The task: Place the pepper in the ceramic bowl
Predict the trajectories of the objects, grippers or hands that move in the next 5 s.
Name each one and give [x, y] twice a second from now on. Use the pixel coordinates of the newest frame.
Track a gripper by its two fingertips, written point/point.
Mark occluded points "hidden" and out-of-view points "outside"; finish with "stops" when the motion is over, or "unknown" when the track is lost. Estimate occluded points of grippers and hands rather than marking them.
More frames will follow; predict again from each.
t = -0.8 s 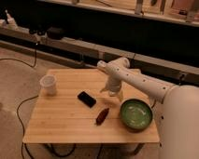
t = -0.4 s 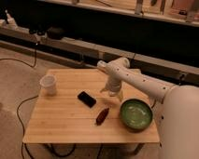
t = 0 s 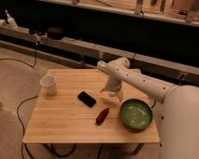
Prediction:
dark red dried pepper: [102, 117] [102, 117] [102, 117] [102, 117] [102, 117] [102, 117] [102, 117] [101, 116] [106, 112] [120, 106] [133, 108]
robot's right gripper: [120, 102]/[103, 94] [120, 102]/[103, 94] [120, 102]/[103, 94] [120, 102]/[102, 94] [116, 107]/[98, 98] [114, 116]/[96, 106] [113, 120]/[98, 113] [105, 117]/[100, 115] [109, 109]/[105, 108] [123, 102]/[120, 100] [147, 114]/[139, 105]

